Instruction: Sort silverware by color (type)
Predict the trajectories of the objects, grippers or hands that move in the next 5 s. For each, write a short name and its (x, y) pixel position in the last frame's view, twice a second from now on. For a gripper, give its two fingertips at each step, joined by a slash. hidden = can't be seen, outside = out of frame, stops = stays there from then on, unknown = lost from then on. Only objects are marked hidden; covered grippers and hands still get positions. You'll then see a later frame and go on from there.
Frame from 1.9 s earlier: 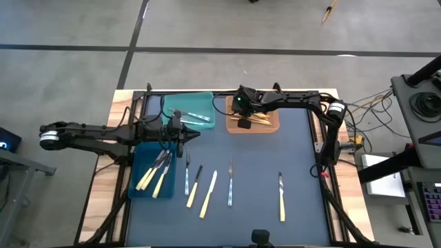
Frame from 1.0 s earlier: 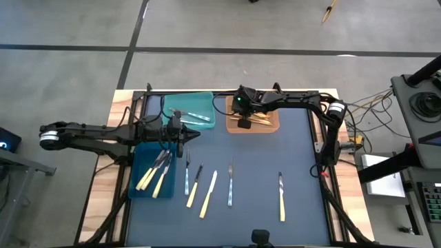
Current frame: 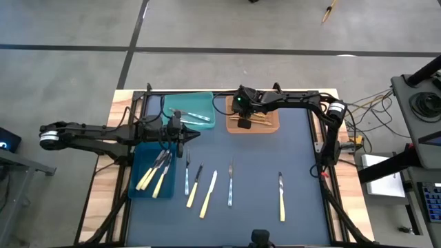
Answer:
robot's left gripper: (200, 134)/(200, 134) (200, 134)/(200, 134) (200, 134)/(200, 134) (200, 136)/(200, 136) (201, 143)/(201, 143) (204, 167)/(204, 167) (201, 174)/(201, 174) stops
robot's right gripper: (240, 111)/(240, 108) (240, 111)/(240, 108) (238, 107)/(239, 104) (235, 109)/(235, 107) (230, 121)/(230, 119) (233, 124)/(234, 122) stops

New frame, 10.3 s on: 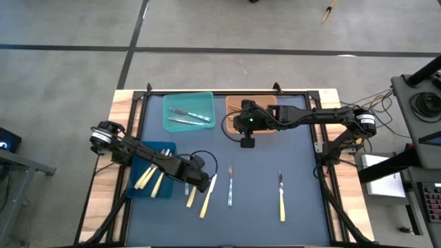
robot's left gripper: (196, 175)/(201, 179) (197, 175)/(200, 178) (198, 175)/(200, 177) (199, 174)/(201, 176) (201, 171)/(203, 173) (202, 170)/(205, 172) (204, 170)/(206, 173) (202, 179)/(203, 183) (202, 178)/(203, 182) (200, 184)/(201, 188) (195, 190)/(196, 193)
robot's right gripper: (234, 126)/(234, 125) (234, 126)/(234, 125) (235, 127)/(235, 125) (235, 127)/(235, 125) (235, 127)/(235, 125) (235, 127)/(235, 125) (237, 130)/(237, 128) (234, 140)/(234, 138) (229, 145)/(229, 144) (231, 152)/(230, 150) (235, 158)/(235, 156)

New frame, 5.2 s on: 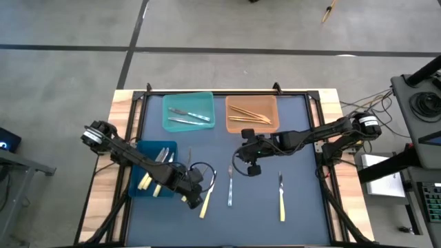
robot's left gripper: (195, 190)/(196, 192) (196, 186)/(198, 189) (195, 182)/(199, 187) (195, 179)/(199, 186) (196, 177)/(200, 184) (195, 177)/(199, 183) (195, 177)/(198, 183) (195, 178)/(198, 182) (197, 180)/(197, 180) stops

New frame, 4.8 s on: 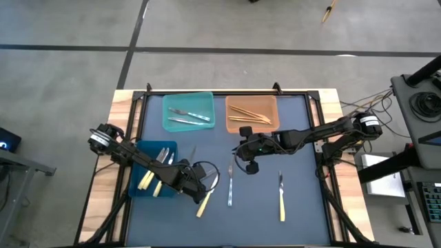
robot's left gripper: (199, 180)/(199, 180) (202, 180)/(202, 180) (198, 175)/(198, 175) (190, 156)/(190, 156) (173, 128)/(173, 128) (166, 114)/(166, 114) (169, 112)/(169, 112) (171, 118)/(171, 118) (180, 131)/(180, 131) (190, 144)/(190, 144) (197, 161)/(197, 161)
robot's right gripper: (233, 153)/(232, 151) (233, 153)/(232, 151) (234, 151)/(234, 150) (233, 123)/(233, 122) (233, 109)/(233, 107) (229, 88)/(230, 87) (228, 86)/(228, 84) (223, 98)/(223, 96) (223, 103)/(223, 101) (232, 120)/(232, 119) (236, 138)/(236, 136)

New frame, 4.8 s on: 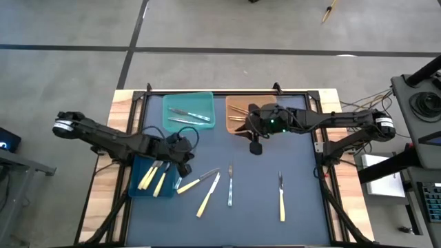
robot's left gripper: (194, 156)/(194, 156) (199, 167)/(199, 167) (200, 172)/(200, 172) (202, 179)/(202, 179) (202, 182)/(202, 182) (200, 180)/(200, 180) (198, 177)/(200, 183) (197, 177)/(199, 184) (197, 179)/(198, 182) stops
robot's right gripper: (235, 133)/(235, 131) (238, 139)/(238, 137) (240, 139)/(239, 138) (243, 150)/(243, 148) stops

